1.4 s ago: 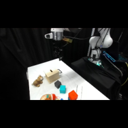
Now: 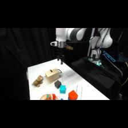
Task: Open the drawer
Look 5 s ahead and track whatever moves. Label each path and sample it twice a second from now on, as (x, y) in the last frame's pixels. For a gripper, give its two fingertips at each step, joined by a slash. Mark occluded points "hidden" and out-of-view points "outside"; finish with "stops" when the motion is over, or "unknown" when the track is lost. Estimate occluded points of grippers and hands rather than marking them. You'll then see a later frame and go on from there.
wooden drawer with red front and black handle: (54, 74) (54, 74) (54, 74) (54, 74) (54, 74) (54, 74) (54, 74) (54, 74) (54, 74) (55, 74) (58, 72)
gripper: (58, 60)/(62, 64) (58, 63)/(62, 67) (59, 66)/(62, 69) (59, 67)/(62, 71) (60, 69)/(62, 72) (60, 71)/(63, 74) (60, 71)/(62, 75) (58, 72)/(61, 76) (59, 72)/(61, 76) (60, 72)/(63, 76) (63, 71)/(66, 75)

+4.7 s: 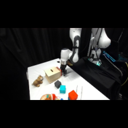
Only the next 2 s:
wooden drawer with red front and black handle: (56, 73) (60, 71) (62, 70) stops
gripper: (62, 72)/(64, 75) (65, 70)/(68, 73) (66, 68)/(69, 72) (67, 67)/(70, 70) (68, 63)/(71, 66)

